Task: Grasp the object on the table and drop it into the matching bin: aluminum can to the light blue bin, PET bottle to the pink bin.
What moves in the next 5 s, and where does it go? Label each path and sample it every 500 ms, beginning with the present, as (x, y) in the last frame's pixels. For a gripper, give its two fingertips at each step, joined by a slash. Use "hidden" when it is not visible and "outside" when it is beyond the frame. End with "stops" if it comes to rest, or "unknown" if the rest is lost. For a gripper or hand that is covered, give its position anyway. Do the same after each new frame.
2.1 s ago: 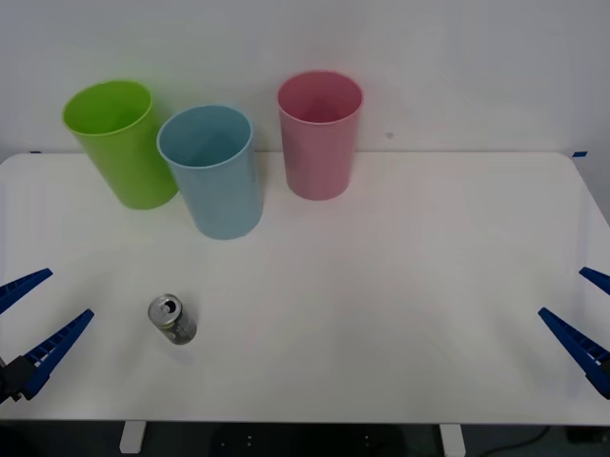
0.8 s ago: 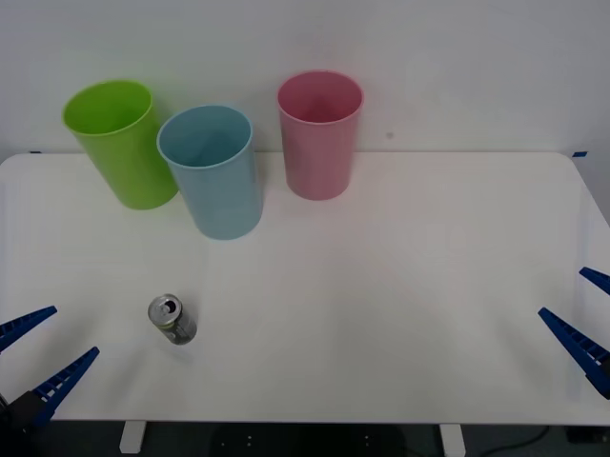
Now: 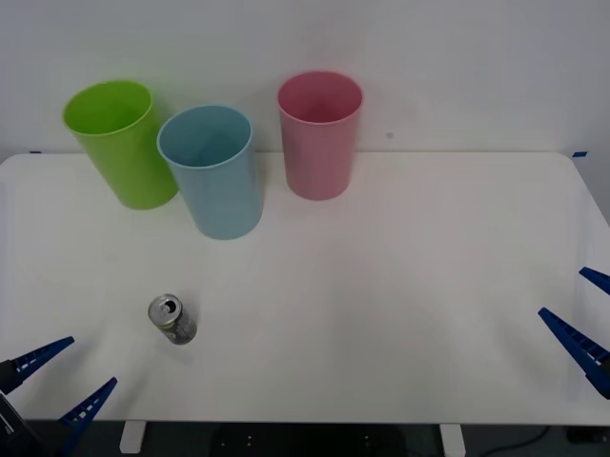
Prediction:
aluminum can: (173, 319) (173, 319) (173, 319) (173, 319) (173, 319) (173, 319) (173, 319) (172, 320) (166, 313) (153, 292) (138, 273)
robot's left gripper: (111, 381)/(72, 343) (133, 373)/(95, 336) (155, 355)/(118, 320) (177, 346)/(139, 311) (194, 339)/(158, 304) (207, 333)/(171, 297) (203, 327)/(177, 301) (190, 315)/(187, 312) (184, 306)/(181, 304) (174, 285)/(172, 283) (159, 263)/(156, 261)

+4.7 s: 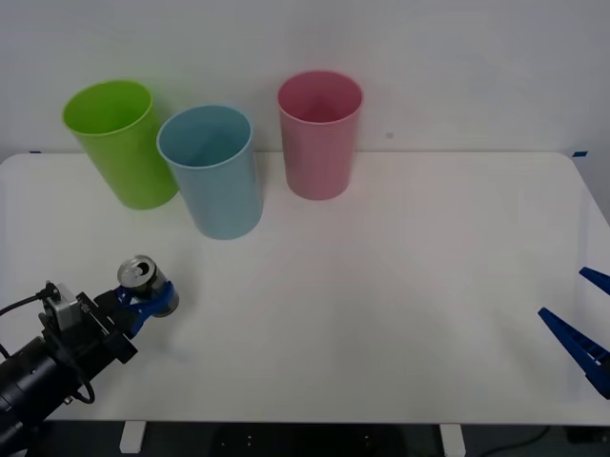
aluminum can: (148, 286) (133, 266) (127, 225) (120, 182) (121, 138) (141, 110) (161, 88) (177, 80) (182, 82) (185, 87) hidden
robot's left gripper: (169, 278)/(166, 276) (155, 257)/(152, 255) (144, 220)/(141, 218) (139, 176)/(136, 175) (140, 127)/(137, 126) (158, 97)/(155, 96) (177, 78)/(174, 77) (195, 72)/(191, 71) (196, 72)/(192, 71) (211, 77)/(177, 65) (223, 79)/(170, 62)

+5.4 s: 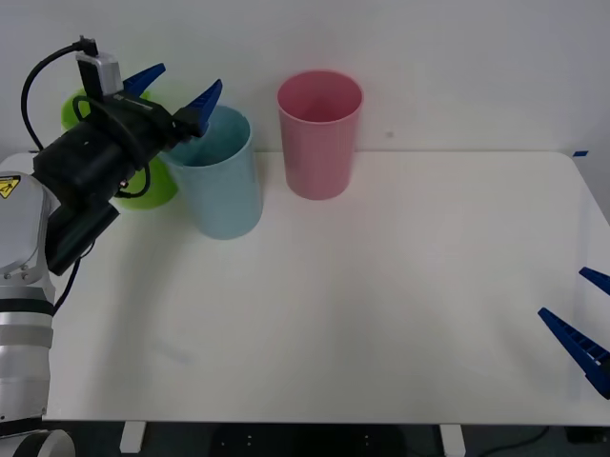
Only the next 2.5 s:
robot's left gripper: (217, 84)/(165, 68) (182, 102)/(133, 88) (130, 133)/(81, 119) (95, 182)/(42, 162) (51, 235)/outside (25, 274)/outside

